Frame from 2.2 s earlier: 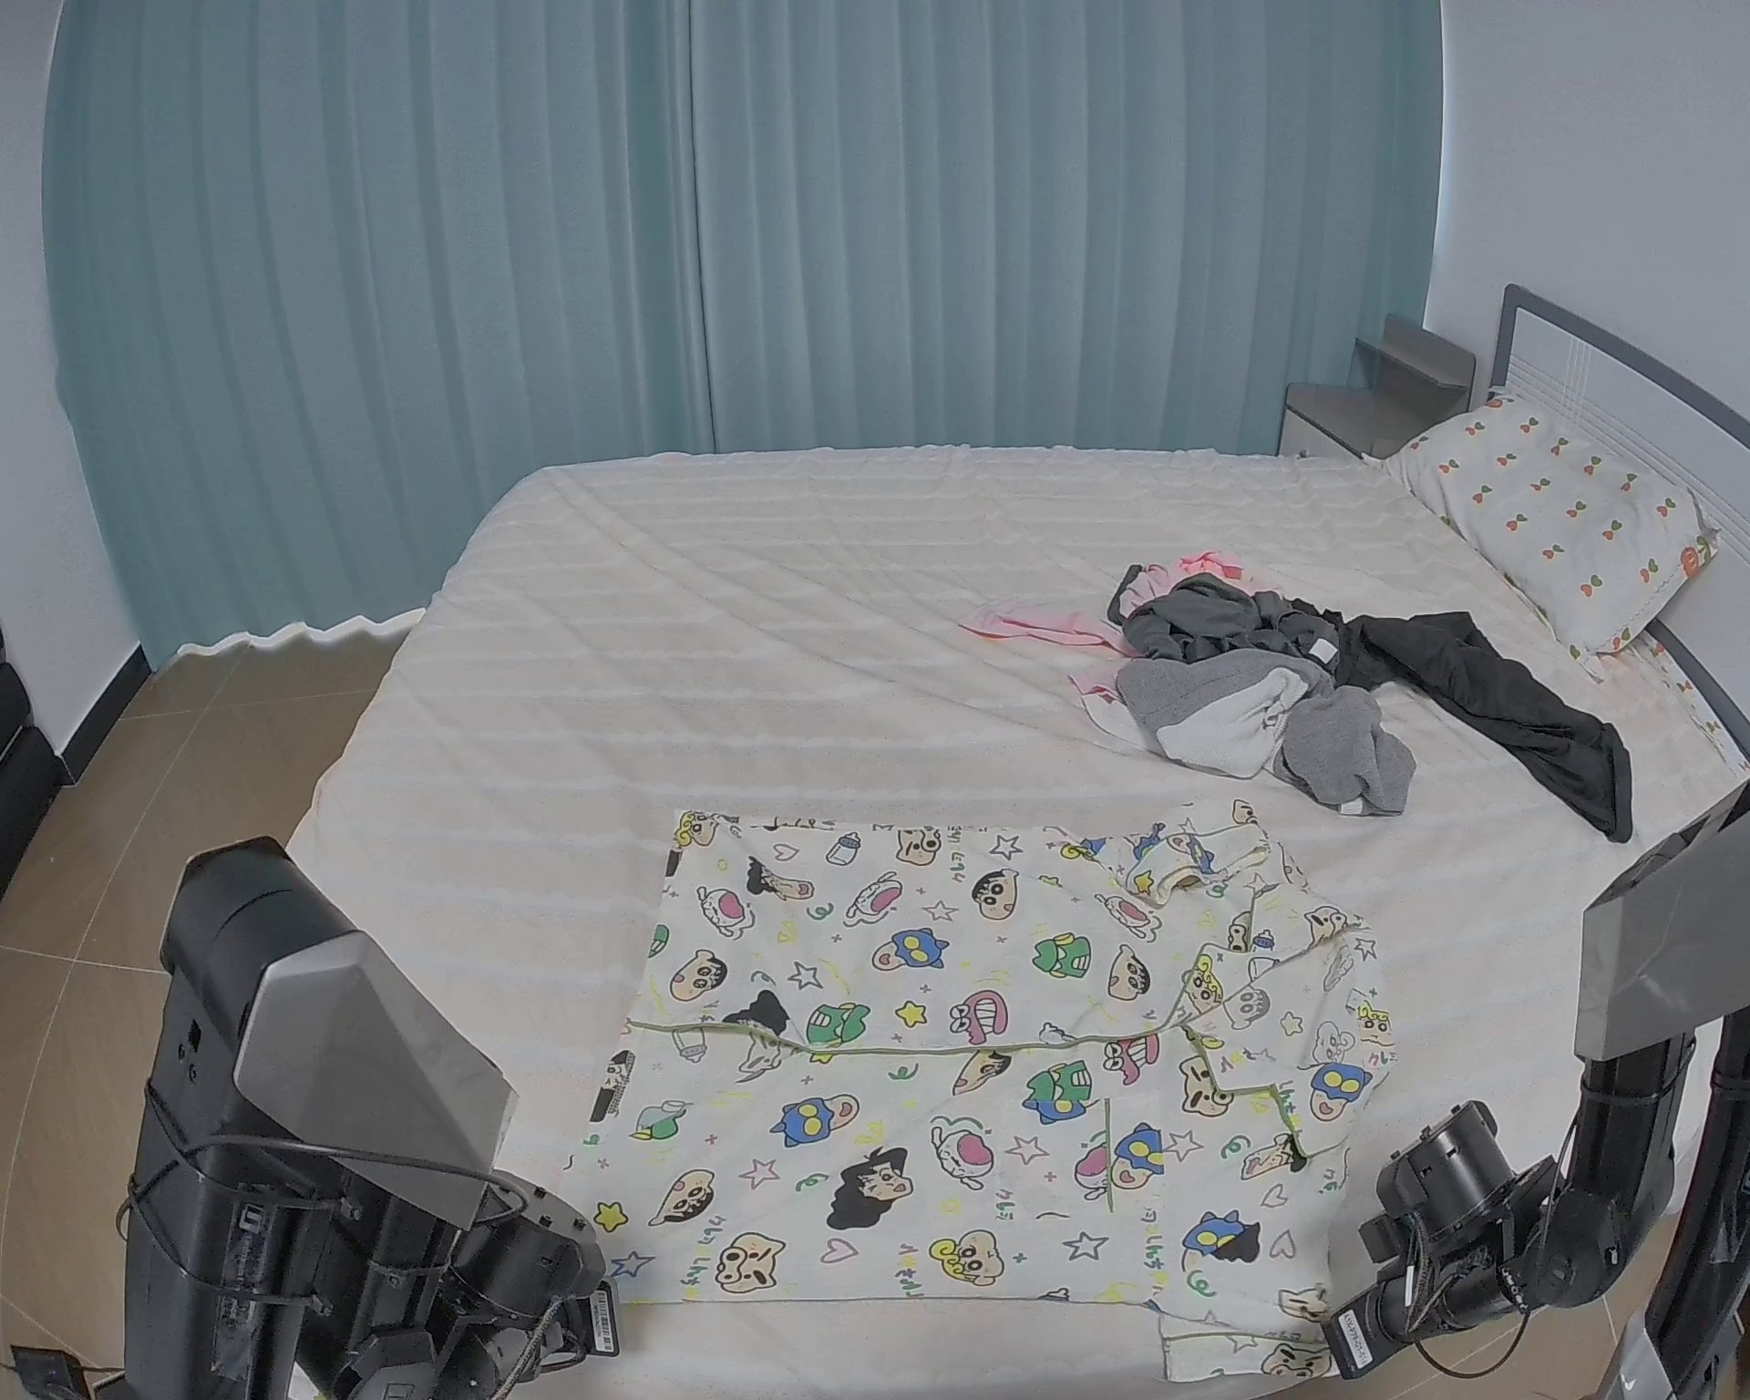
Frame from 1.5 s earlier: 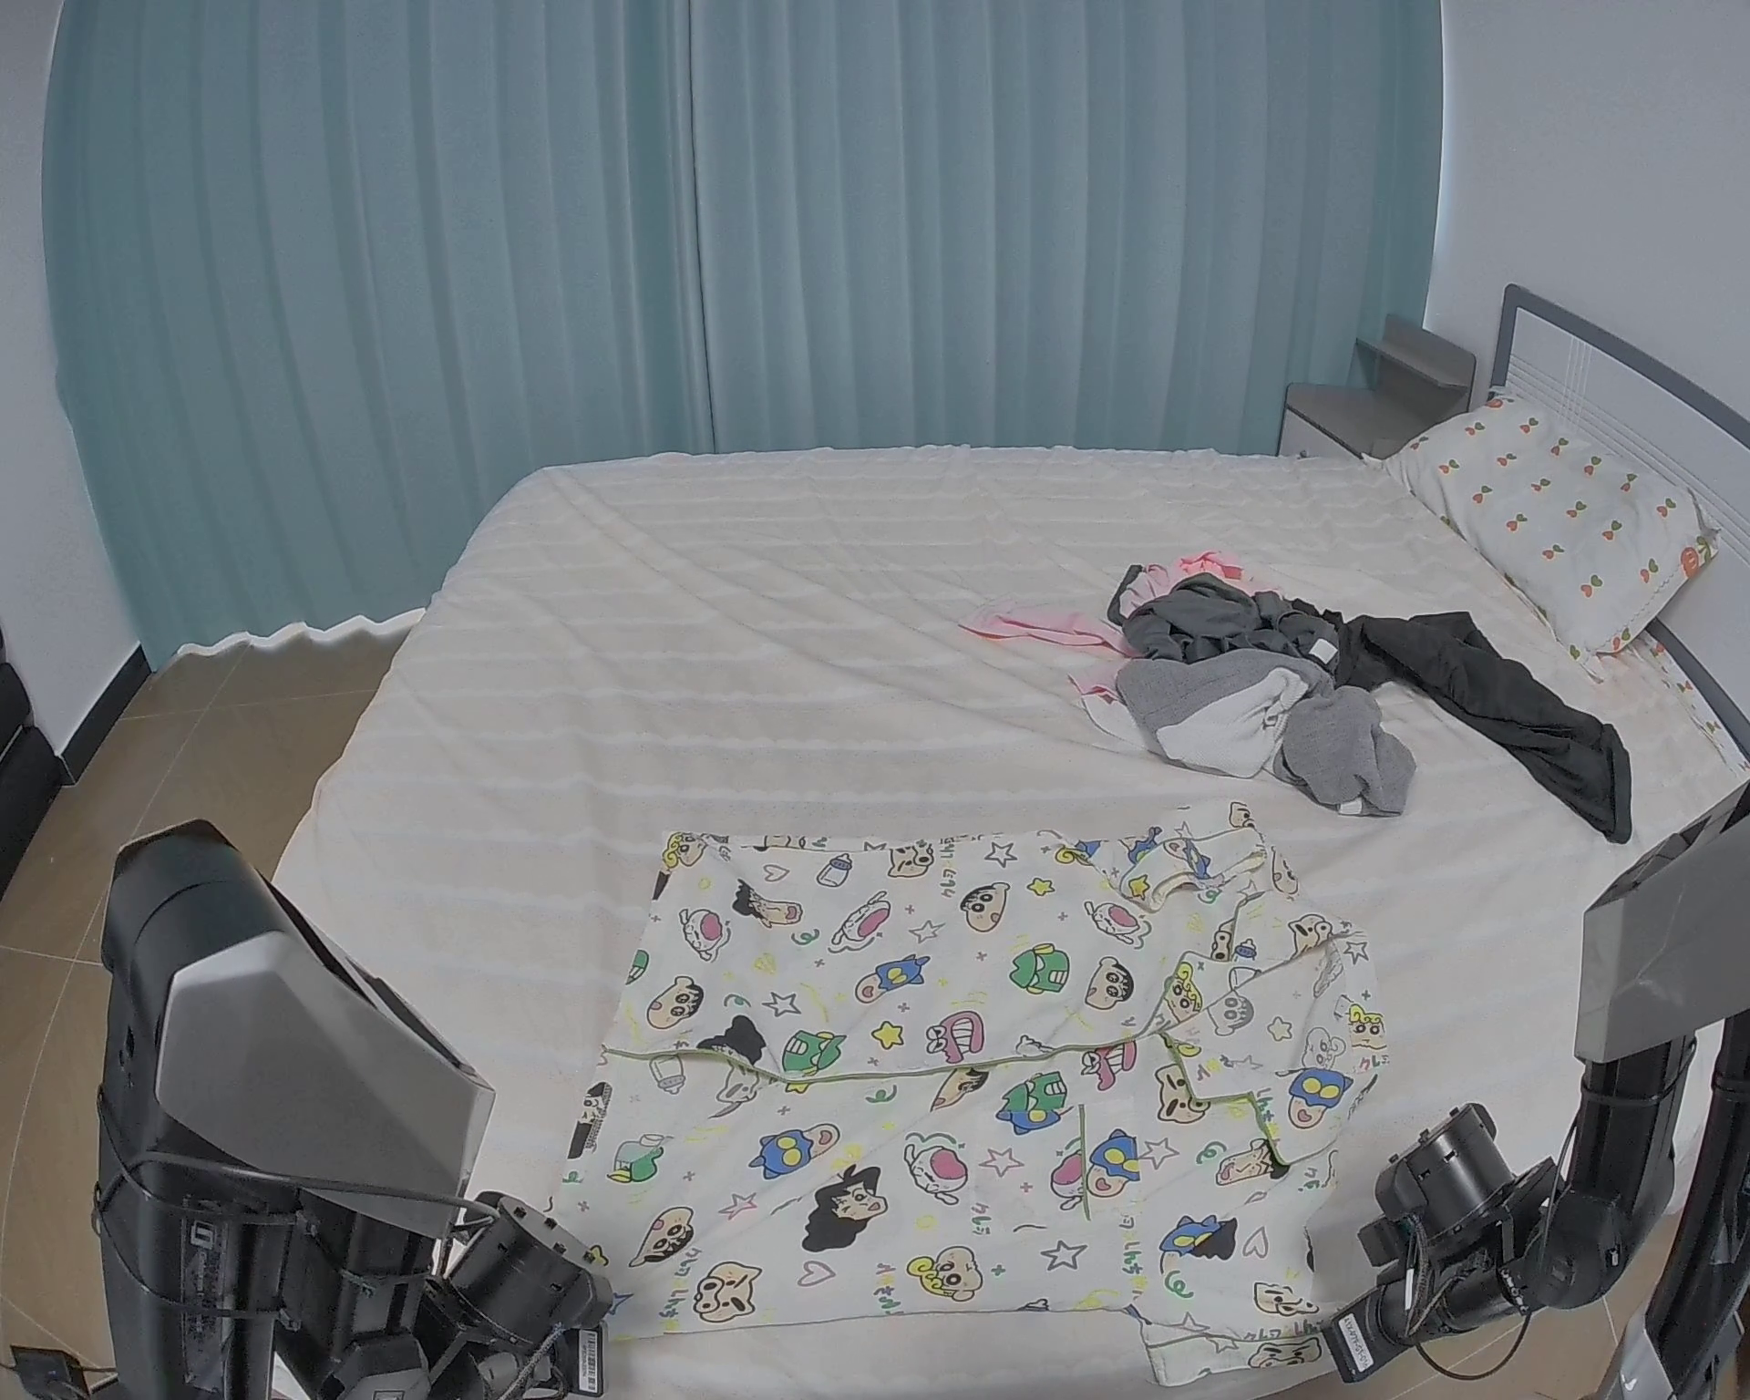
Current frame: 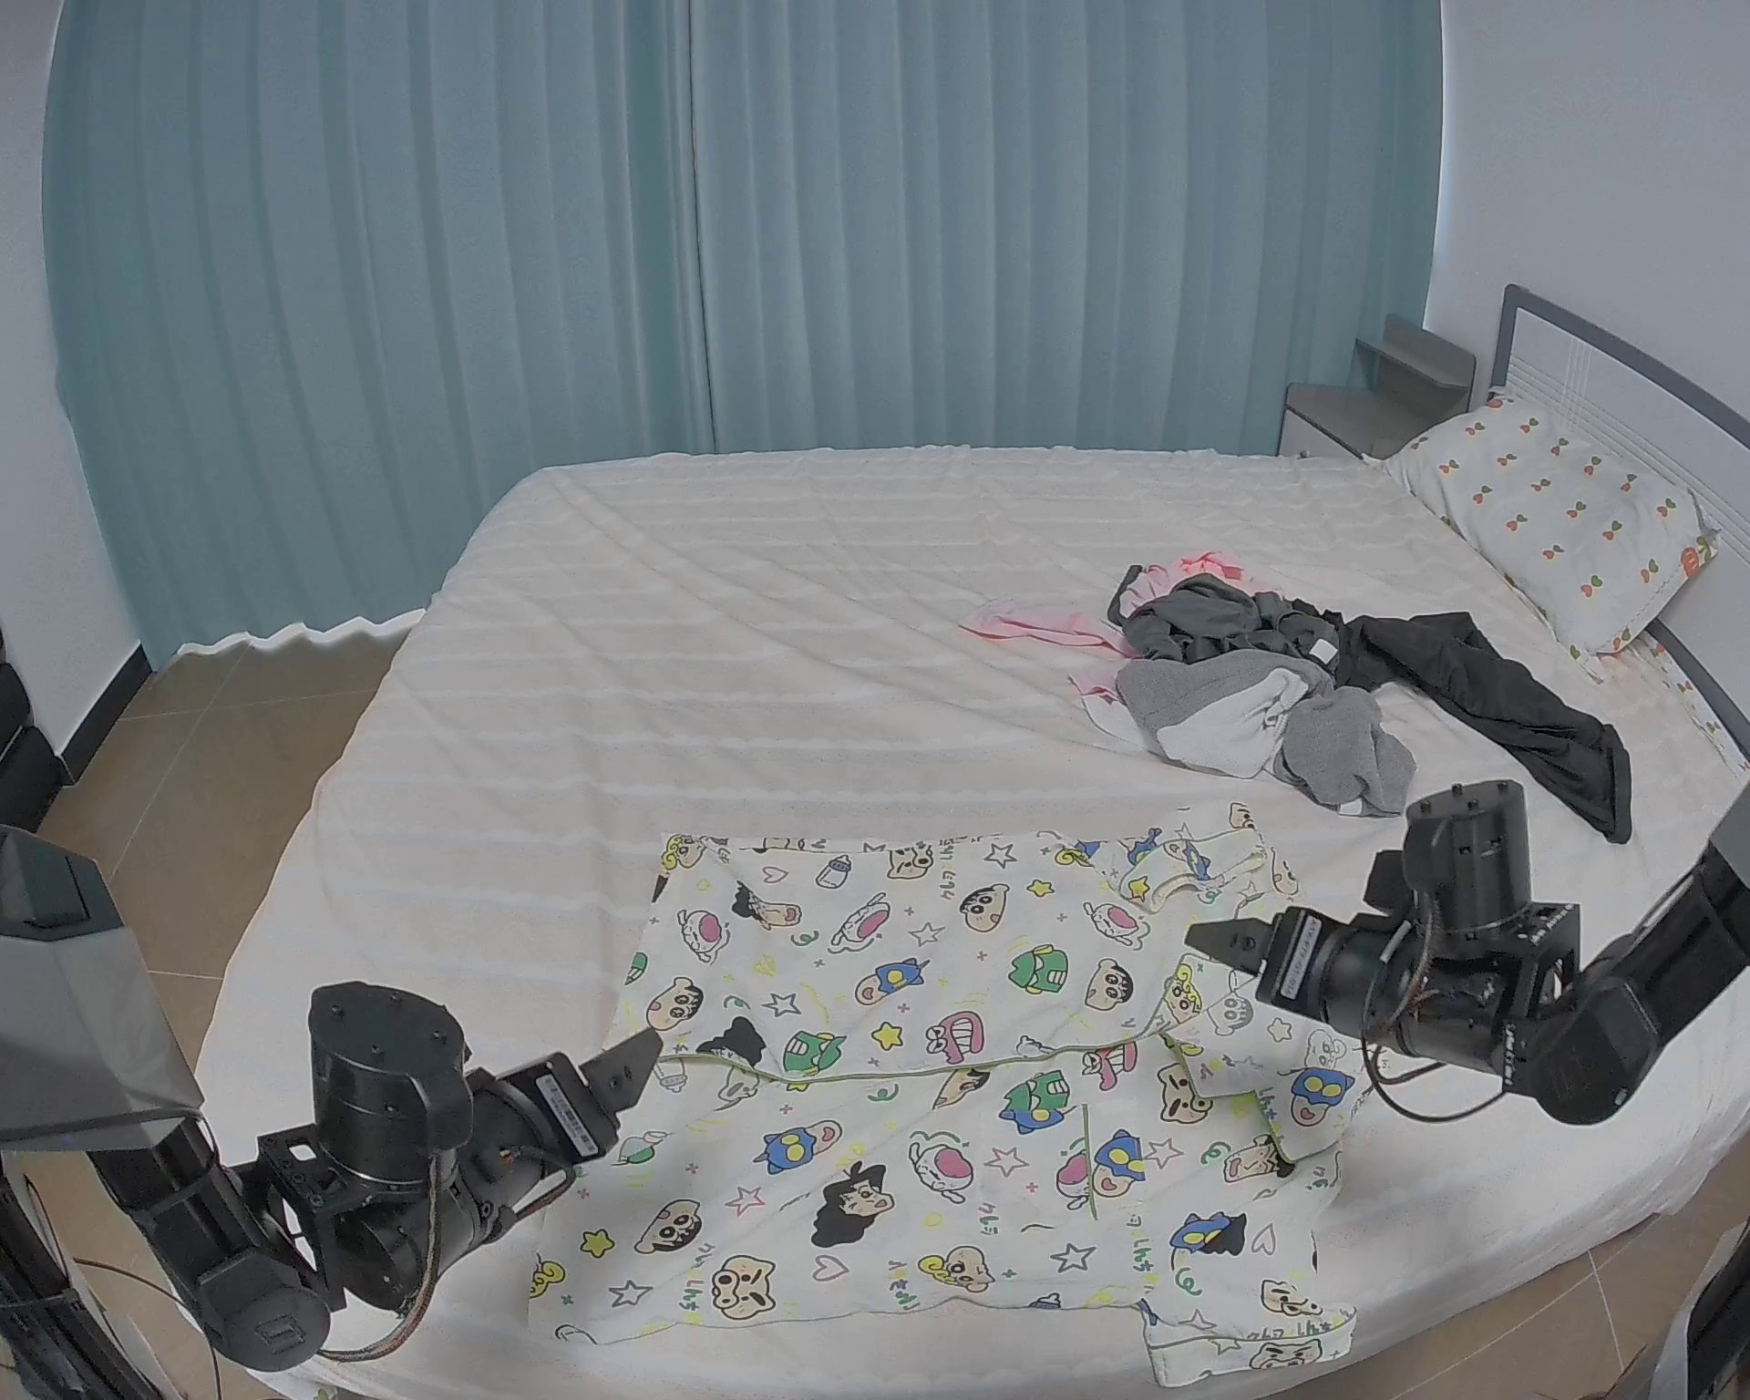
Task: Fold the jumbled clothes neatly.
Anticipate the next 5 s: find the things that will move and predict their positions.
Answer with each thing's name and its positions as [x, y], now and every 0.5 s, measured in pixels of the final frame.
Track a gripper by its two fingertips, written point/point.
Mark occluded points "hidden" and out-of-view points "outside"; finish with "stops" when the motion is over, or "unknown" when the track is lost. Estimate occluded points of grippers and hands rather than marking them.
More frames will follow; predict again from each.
white cartoon-print pajama shirt: [968, 1088] [968, 1104] [968, 1120] [970, 1139] stops
robot's left gripper: [526, 1077]/[646, 1024] [532, 1047]/[646, 983] [534, 1038]/[644, 968] [535, 1048]/[645, 980] [535, 1052]/[646, 985] [534, 1060]/[645, 994] [536, 1066]/[648, 1002] [547, 1074]/[656, 1006] [555, 1081]/[664, 1015] stops
robot's right gripper: [1186, 922]/[1291, 969] [1148, 837]/[1222, 925] [1151, 842]/[1215, 928] [1141, 864]/[1206, 945] [1144, 752]/[1200, 837] [1155, 687]/[1213, 759] [1177, 733]/[1239, 803] [1286, 830]/[1353, 894] [1252, 876]/[1325, 920] [1234, 901]/[1301, 930] [1292, 895]/[1296, 897]

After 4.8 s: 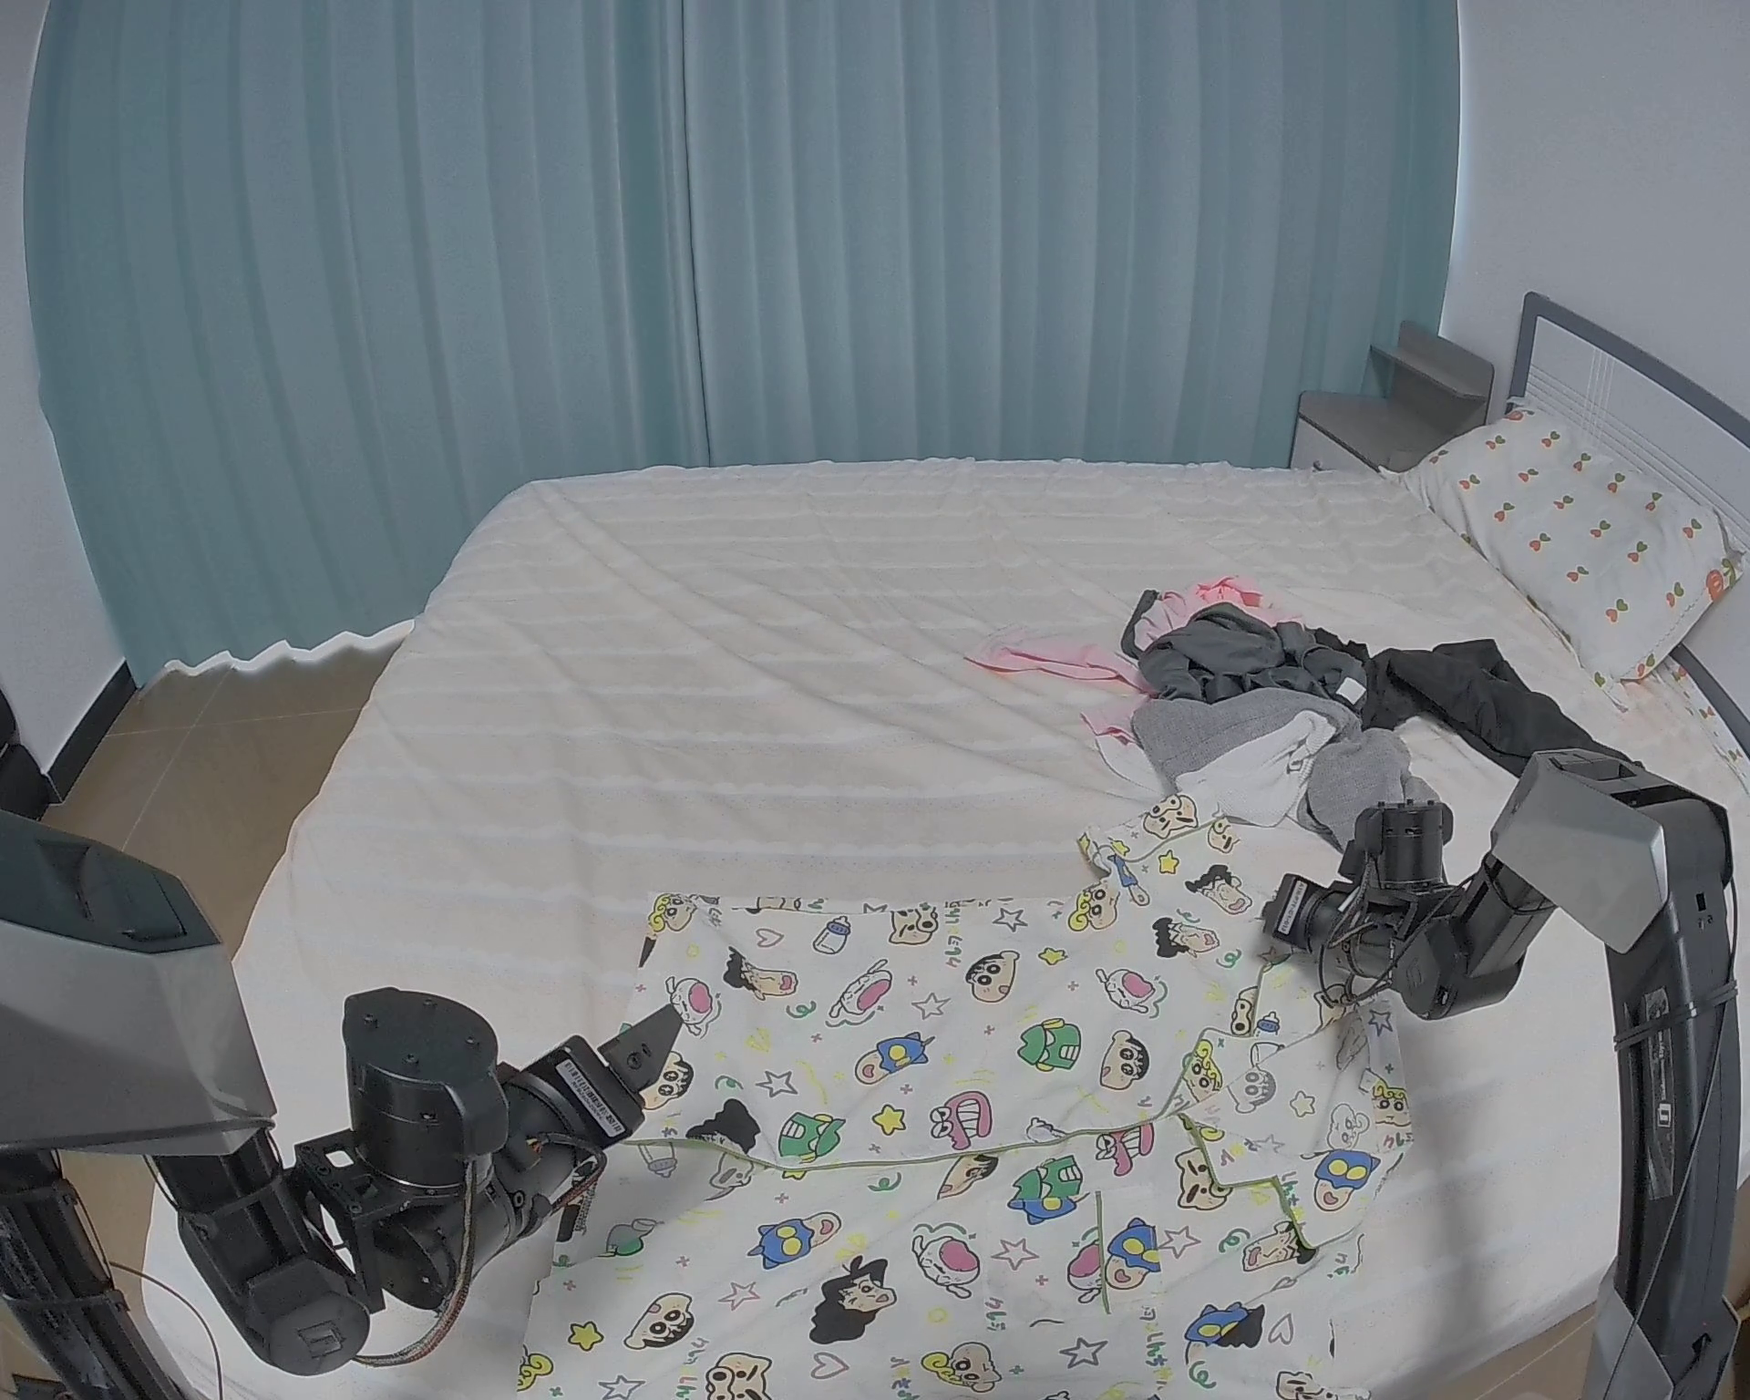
white cartoon-print pajama shirt: [976, 1151] [978, 1151] [979, 1151] [974, 1118] [965, 1020] [964, 996] [963, 973] [962, 954] stops
robot's left gripper: [556, 1084]/[666, 1019] [555, 1085]/[666, 1019] [557, 1092]/[669, 1029] [559, 1117]/[672, 1058] [564, 1156]/[674, 1096] [573, 1178]/[683, 1123] stops
robot's right gripper: [1273, 907]/[1277, 909] [1302, 890]/[1305, 892] [1275, 844]/[1350, 884] [1292, 948]/[1375, 985] [1240, 1186]/[1336, 1170] [1252, 1209]/[1346, 1181] [1251, 1202]/[1343, 1162] [1220, 1258]/[1311, 1212] [1242, 1231]/[1334, 1192] [1217, 1201]/[1307, 1164] [1239, 1177]/[1244, 1175]

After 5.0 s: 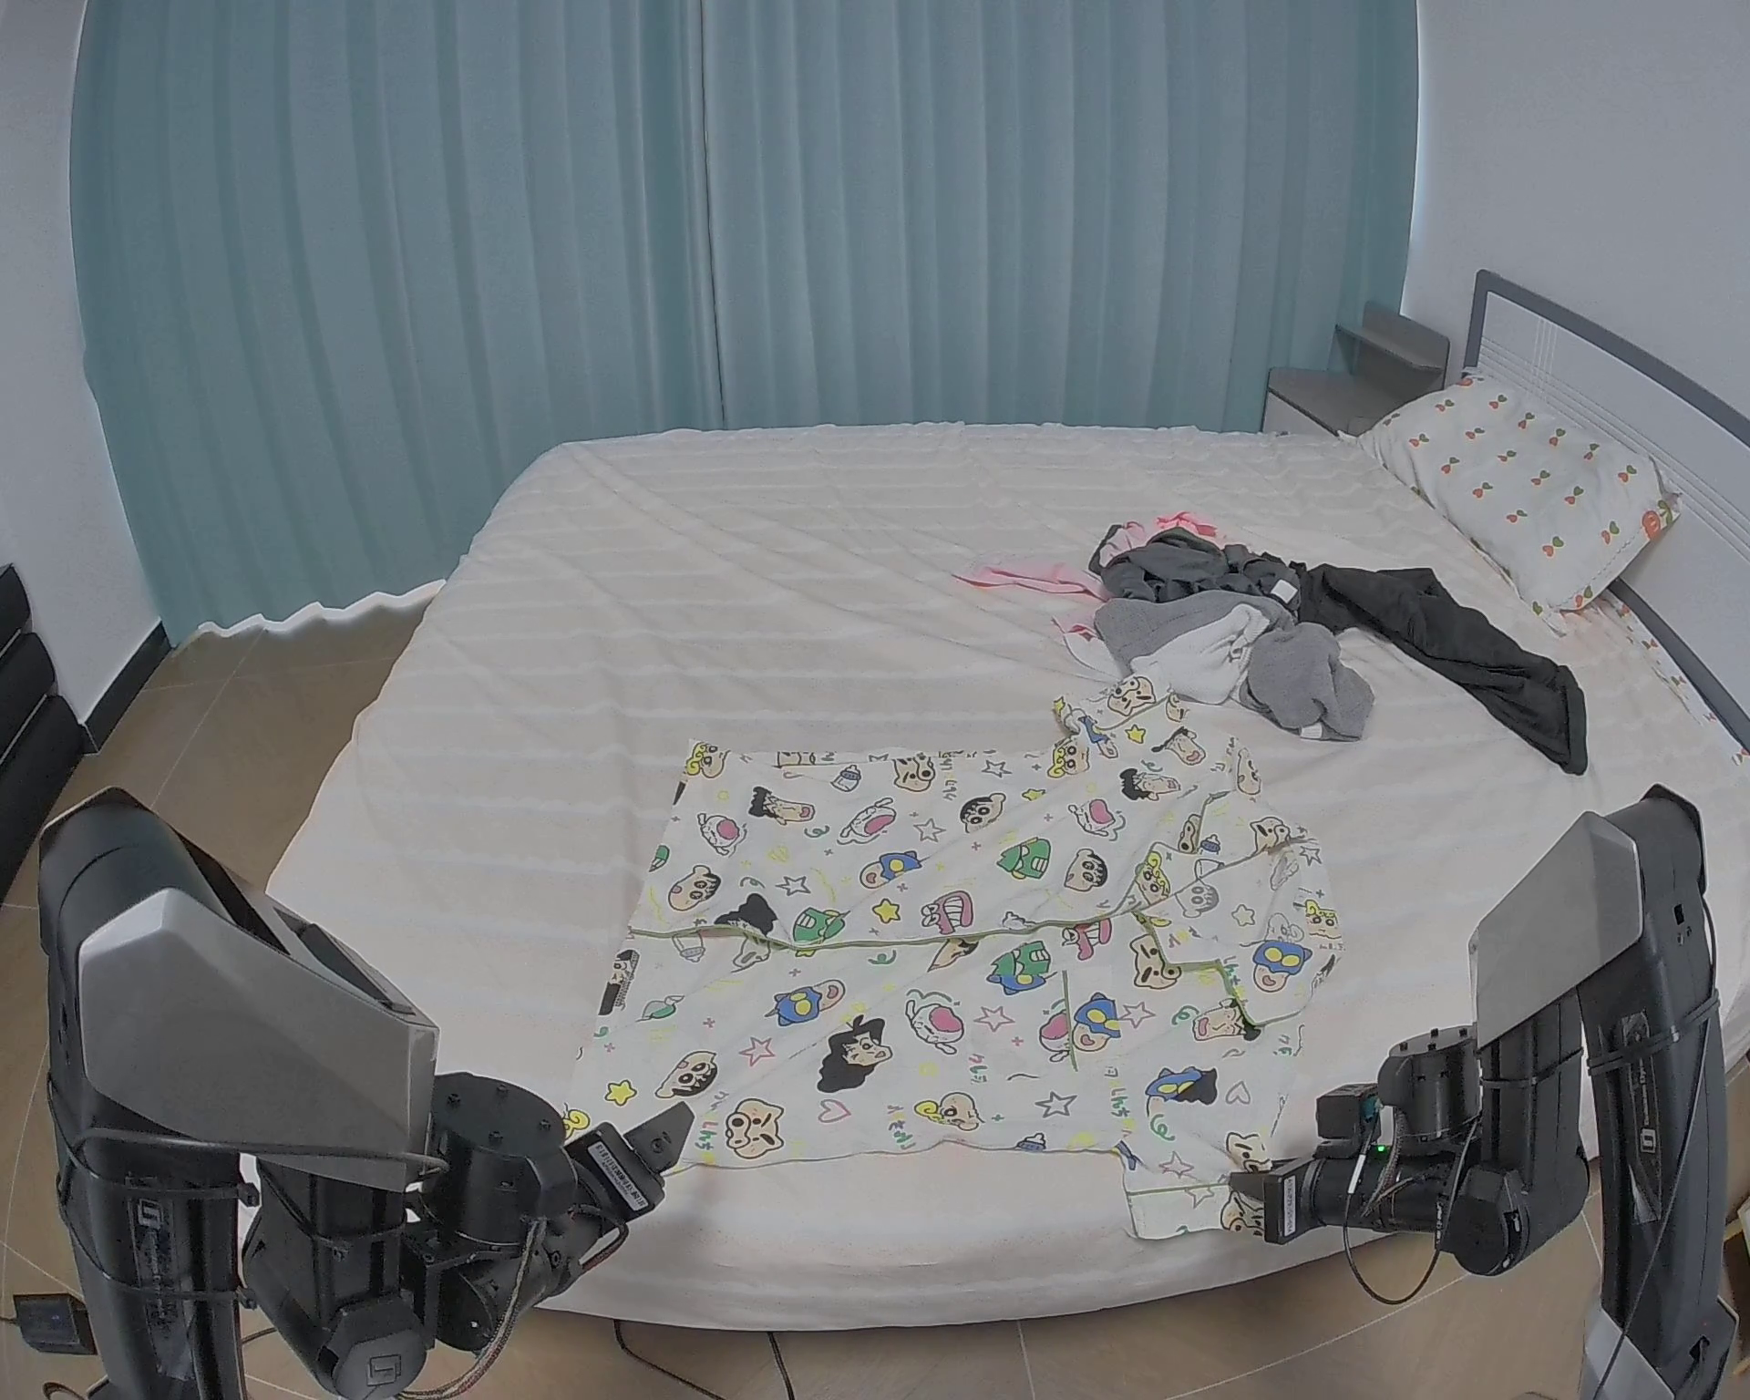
white cartoon-print pajama shirt: [962, 954] [963, 958] [966, 963] [967, 964] [968, 965] [966, 970] [959, 980] [958, 993] [959, 1006] [962, 1006] [966, 985]
robot's left gripper: [571, 1171]/[678, 1113] [531, 1162]/[655, 1130] [524, 1189]/[646, 1177] [547, 1160]/[660, 1141] [598, 1153]/[635, 1147] [597, 1174]/[601, 1173] [567, 1193]/[572, 1192] [566, 1229]/[571, 1229] [586, 1238]/[591, 1238] [586, 1156]/[591, 1155] [561, 1009]/[566, 1008]
robot's right gripper: [1239, 1177]/[1244, 1175] [1242, 1213]/[1246, 1211] [1246, 1230]/[1250, 1228] [1246, 1237]/[1250, 1235] [1247, 1239]/[1250, 1237] [1249, 1243]/[1253, 1241] [1256, 1245]/[1259, 1243] [1277, 1299]/[1280, 1297] [1291, 1312]/[1294, 1309] [1309, 1246]/[1312, 1244] [1340, 1085]/[1343, 1084]

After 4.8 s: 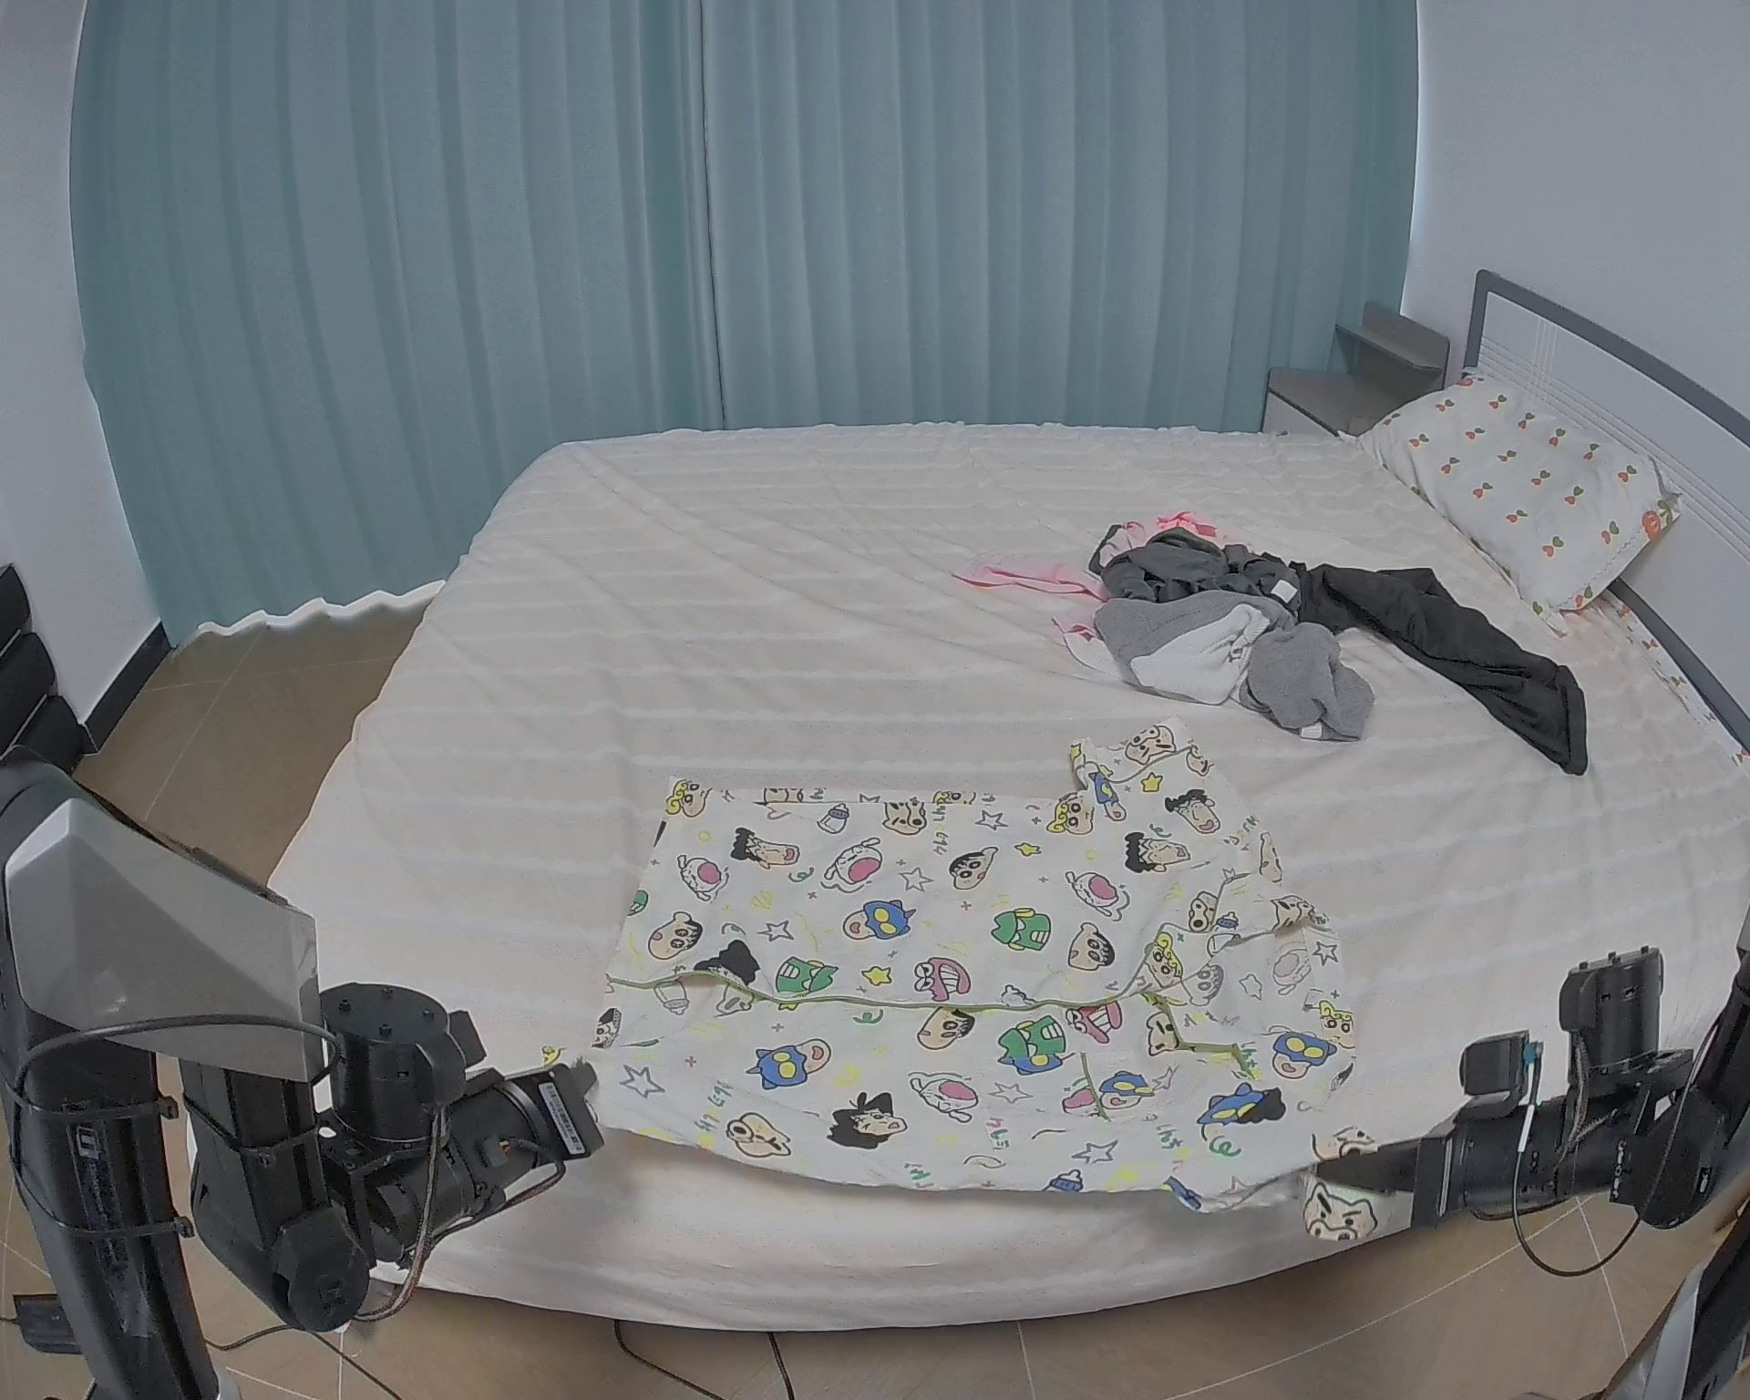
white cartoon-print pajama shirt: [965, 993] [968, 974] [971, 955] [973, 947] [972, 977] [971, 1001] [974, 1000] [980, 982] [982, 972] stops
robot's left gripper: [577, 1060]/[582, 1059] [513, 942]/[518, 939] [511, 915]/[516, 912] [506, 998]/[511, 996] [528, 1086]/[533, 1085] [533, 1138]/[539, 1137] [555, 1104]/[560, 1103] [569, 1026]/[575, 1025] [606, 985]/[611, 983] [606, 968]/[611, 966] [607, 956]/[613, 954]
robot's right gripper: [1325, 1141]/[1327, 1140] [1351, 1066]/[1354, 1066] [1369, 1030]/[1372, 1030] [1369, 1098]/[1373, 1097] [1370, 1172]/[1373, 1171] [1377, 1205]/[1381, 1204] [1374, 1178]/[1378, 1177] [1349, 1118]/[1353, 1117] [1310, 1087]/[1315, 1086] [1275, 1034]/[1280, 1034] [1277, 1021]/[1281, 1022]

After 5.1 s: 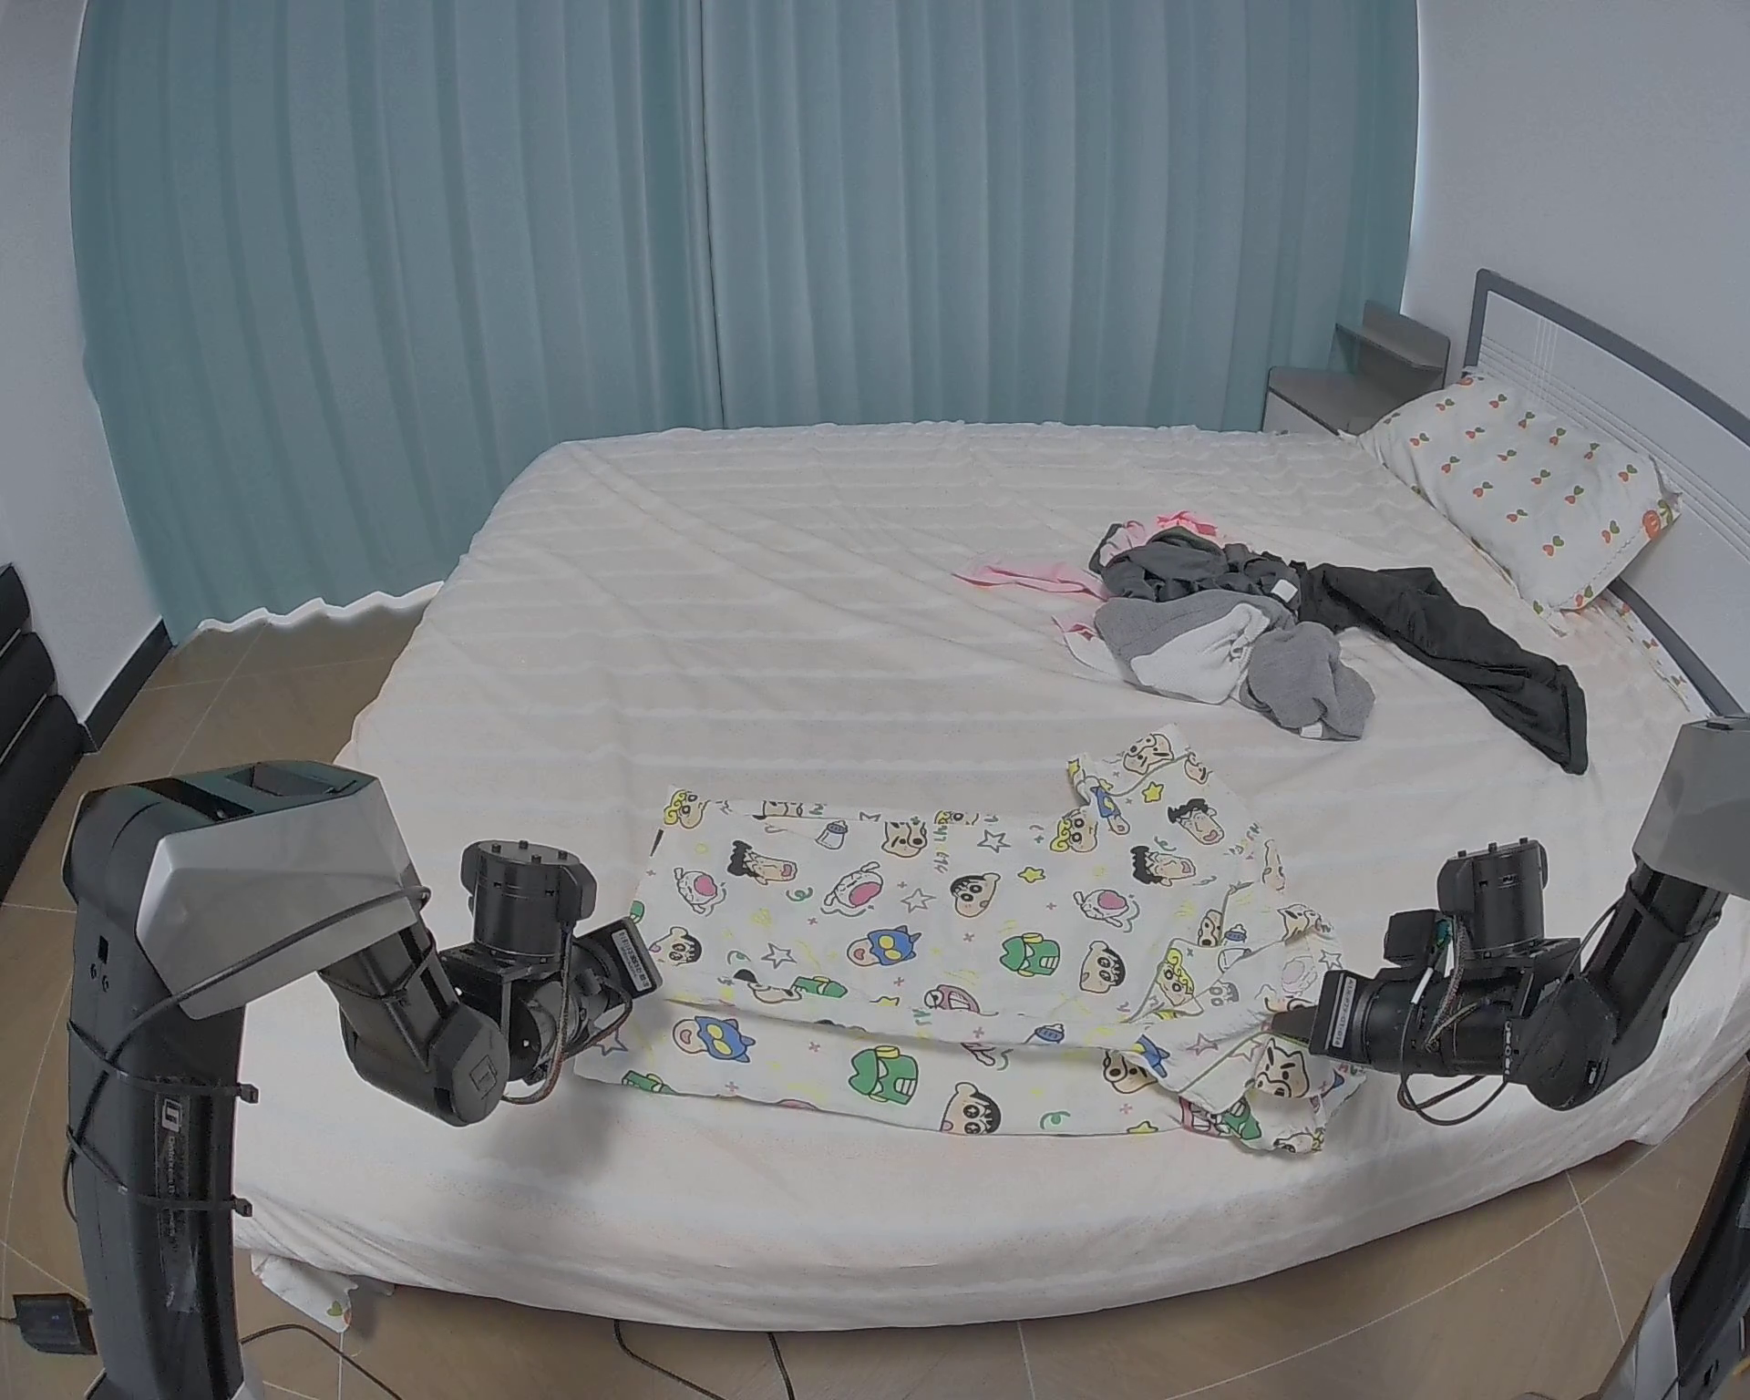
robot's left gripper: [601, 958]/[623, 949] [534, 982]/[634, 934] [483, 1034]/[565, 961] [486, 1071]/[546, 979] [503, 1088]/[563, 1002] [511, 1121]/[578, 1043] stops
robot's right gripper: [1275, 1023]/[1279, 1025] [1268, 1025]/[1272, 1026] [1244, 1001]/[1325, 1034] [1283, 912]/[1356, 967] [1165, 1023]/[1250, 1067] [1188, 993]/[1265, 1046] [1200, 986]/[1274, 1048] [1191, 1054]/[1276, 1104] [1211, 1058]/[1296, 1107] [1194, 1041]/[1278, 1097] [1204, 1019]/[1289, 1075]

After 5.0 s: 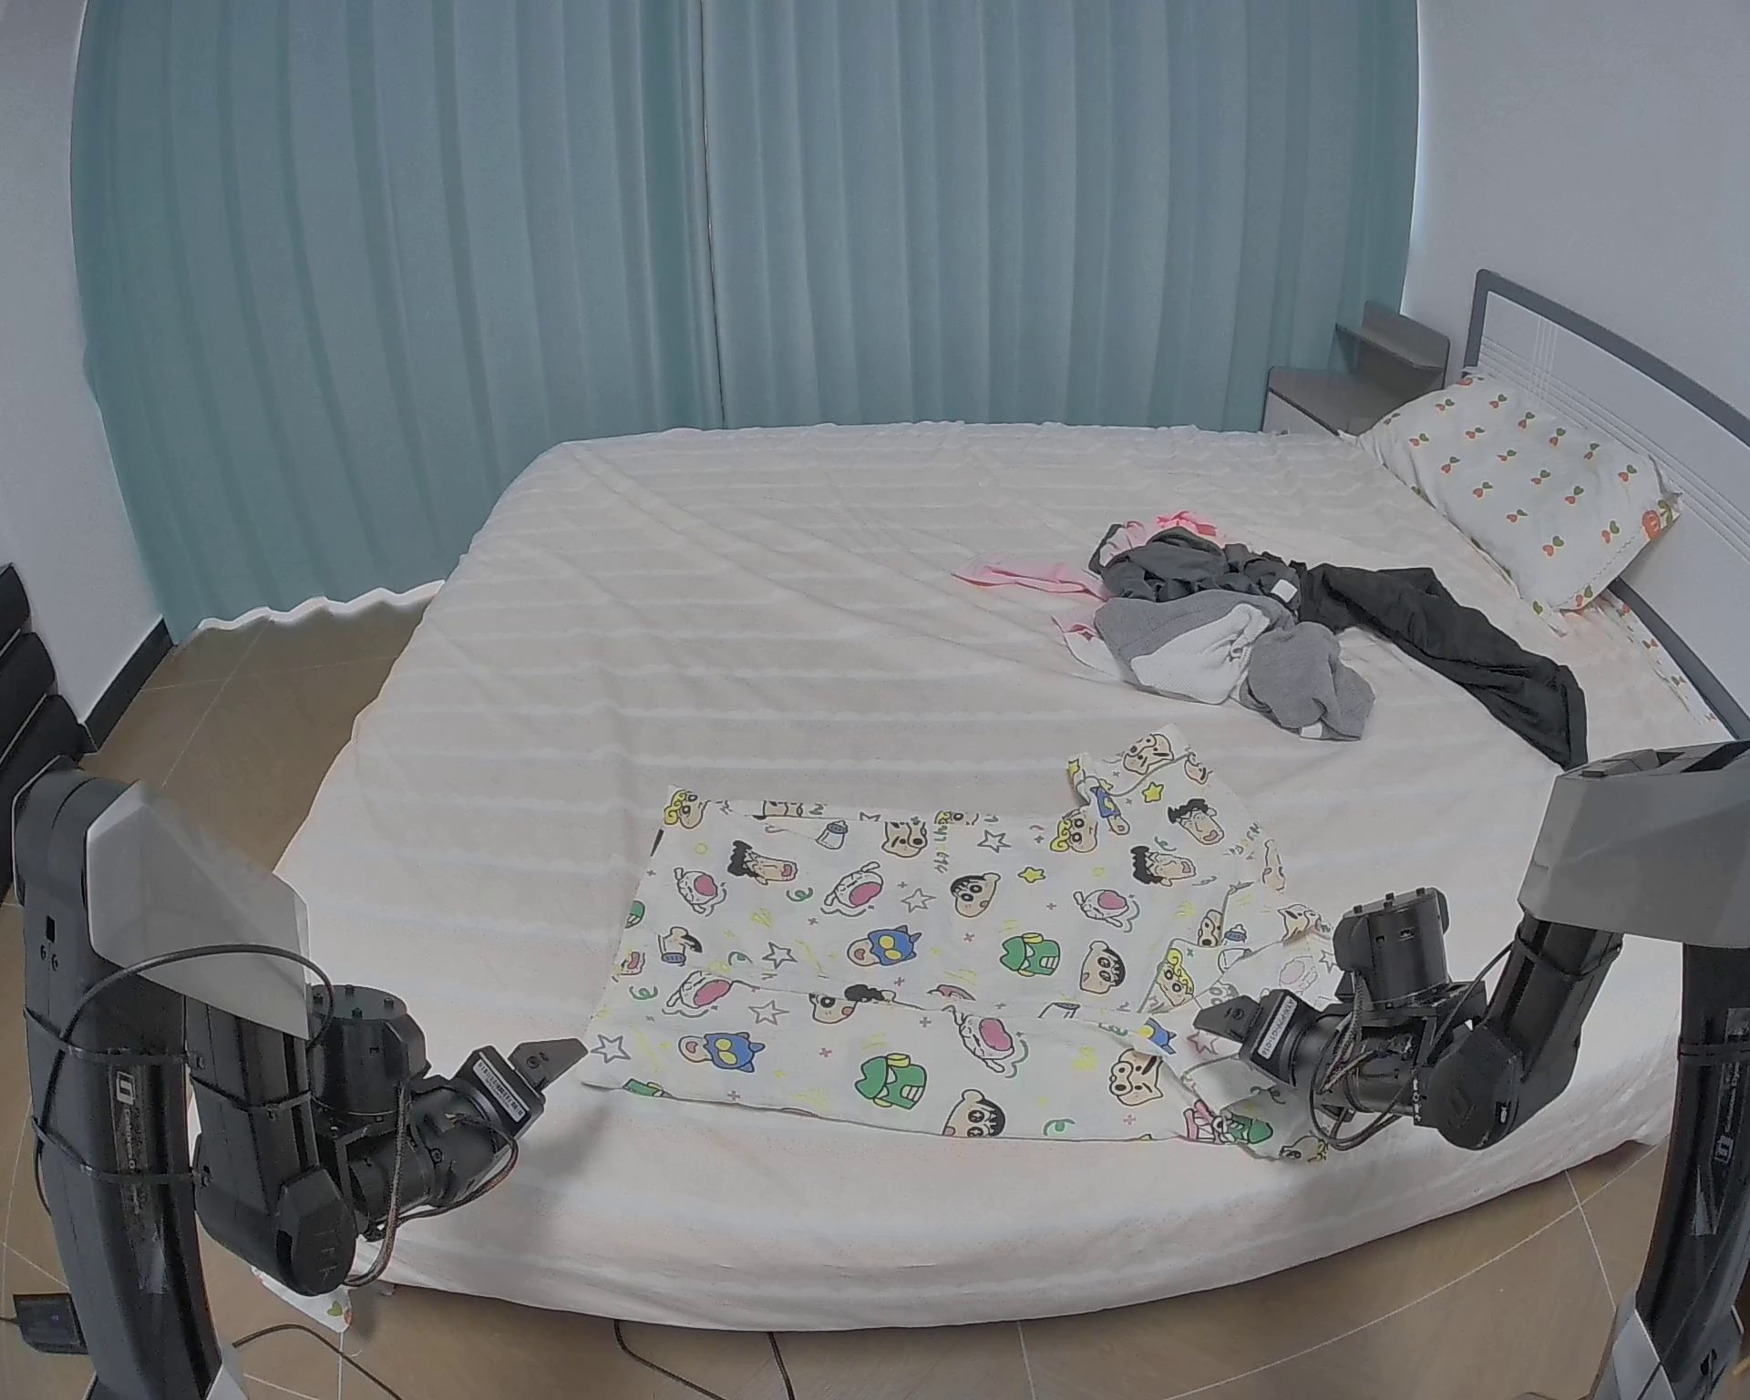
robot's right gripper: [1204, 1019]/[1289, 1075] [1242, 1037]/[1257, 1047] [1243, 1023]/[1246, 1025] [1228, 1019]/[1232, 1021] [1222, 1052]/[1226, 1054] [1181, 1077]/[1275, 1113] [1191, 1066]/[1303, 1102] [1274, 1110]/[1382, 1101] [1302, 1140]/[1410, 1107] [1286, 1142]/[1398, 1106] [1286, 1120]/[1401, 1085]

